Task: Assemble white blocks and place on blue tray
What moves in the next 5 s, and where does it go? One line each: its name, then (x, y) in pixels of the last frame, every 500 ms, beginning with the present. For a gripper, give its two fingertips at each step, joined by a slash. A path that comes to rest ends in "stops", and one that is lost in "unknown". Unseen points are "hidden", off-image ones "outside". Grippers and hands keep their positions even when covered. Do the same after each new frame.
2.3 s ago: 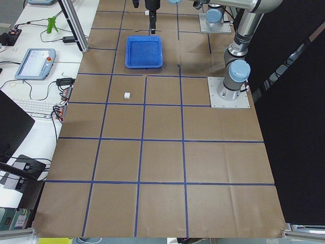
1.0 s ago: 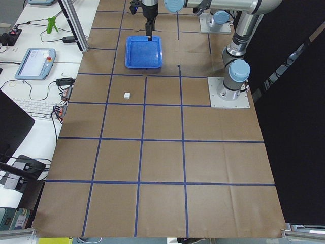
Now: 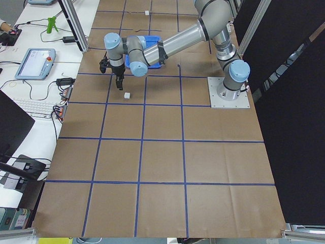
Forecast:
small white block: (127, 96) (127, 96) (127, 96) (128, 91) (132, 76) (135, 61) (139, 55) (144, 53) stops
small white block: (147, 13) (147, 13) (147, 13) (147, 13) hidden hidden hidden hidden (141, 6) hidden hidden
robot's left gripper: (121, 89)/(123, 79) (125, 95)/(127, 86) (125, 99)/(127, 90) (125, 99)/(127, 92) (125, 92)/(126, 88) (130, 63)/(132, 61) (141, 52)/(145, 51) (146, 53)/(150, 53) stops
robot's right gripper: outside outside (149, 6)/(139, 5) (151, 11)/(141, 11) (151, 12)/(142, 12) (149, 13)/(145, 13) (147, 9)/(143, 9) (144, 6)/(140, 5) (146, 8)/(142, 7) (149, 10)/(145, 10) (149, 11)/(145, 10)

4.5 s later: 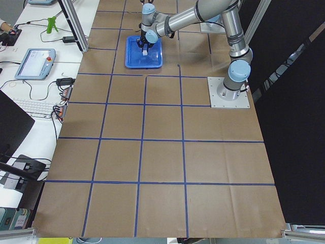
small white block: hidden hidden hidden hidden (145, 28) (144, 37) (144, 45) (144, 48) (145, 49) stops
robot's left gripper: (143, 52)/(147, 52) (144, 52)/(148, 52) (141, 48)/(152, 48) (143, 40)/(155, 36) (150, 32)/(162, 26) (153, 35)/(159, 26) (151, 36)/(152, 27) stops
robot's right gripper: (149, 10)/(145, 10) (149, 11)/(145, 10) (149, 12)/(145, 12) (149, 16)/(145, 16) (149, 25)/(144, 25) (147, 38)/(142, 38) (147, 47)/(143, 47) (147, 49)/(143, 48) stops

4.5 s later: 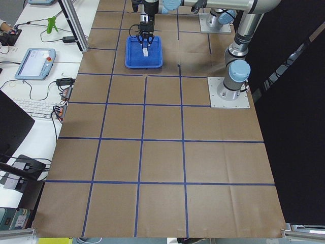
robot's right gripper: (148, 50)/(144, 50) (149, 50)/(144, 50) (150, 51)/(146, 51) (150, 51)/(145, 51) (149, 51)/(145, 51) (149, 51)/(145, 51) (150, 51)/(144, 51) (150, 47)/(139, 46) (147, 38)/(137, 35) (152, 27)/(144, 23) (156, 10)/(151, 5)

